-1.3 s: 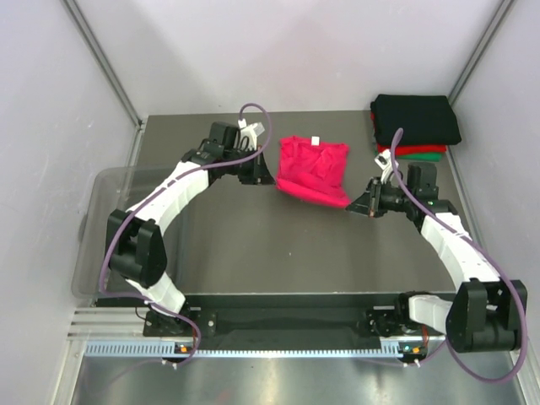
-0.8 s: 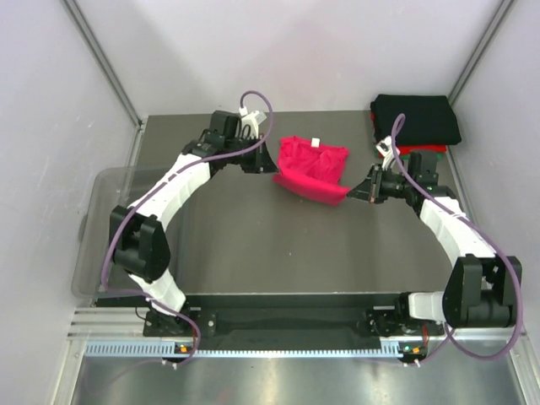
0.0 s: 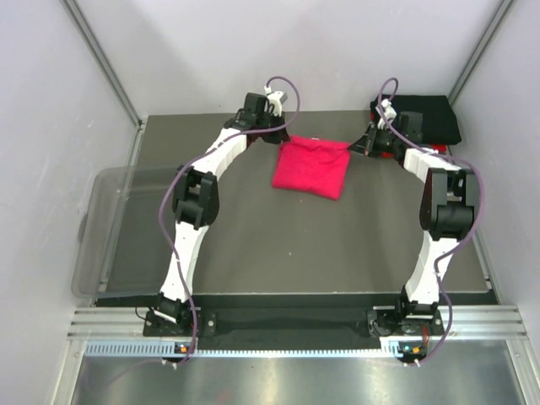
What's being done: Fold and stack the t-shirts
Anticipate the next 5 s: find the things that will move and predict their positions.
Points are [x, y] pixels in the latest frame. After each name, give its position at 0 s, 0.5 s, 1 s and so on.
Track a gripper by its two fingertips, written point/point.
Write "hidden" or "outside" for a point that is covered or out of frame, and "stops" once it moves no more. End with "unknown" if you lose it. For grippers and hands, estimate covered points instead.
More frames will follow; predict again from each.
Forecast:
pink t-shirt: [311, 166] [311, 164] [311, 164] [311, 164] [311, 164] [311, 164] [337, 148] [373, 116] [388, 108] [403, 107] [405, 110]
robot's left gripper: [289, 140]/[289, 140] [283, 132]/[291, 133] [271, 131]/[285, 135] [289, 160]/[297, 160] [290, 168]/[298, 168] [290, 168]/[297, 167] [269, 139]/[278, 141] [261, 151]/[271, 155] [261, 151]/[271, 155] [261, 152]/[271, 156] [255, 152]/[269, 157]
robot's right gripper: [348, 148]/[348, 148] [345, 145]/[346, 145] [345, 152]/[360, 156] [337, 172]/[350, 180] [330, 161]/[340, 171] [321, 172]/[323, 173] [347, 144]/[348, 144] [375, 108]/[376, 107] [405, 98]/[406, 98] [419, 97]/[420, 97] [424, 104]/[452, 94]

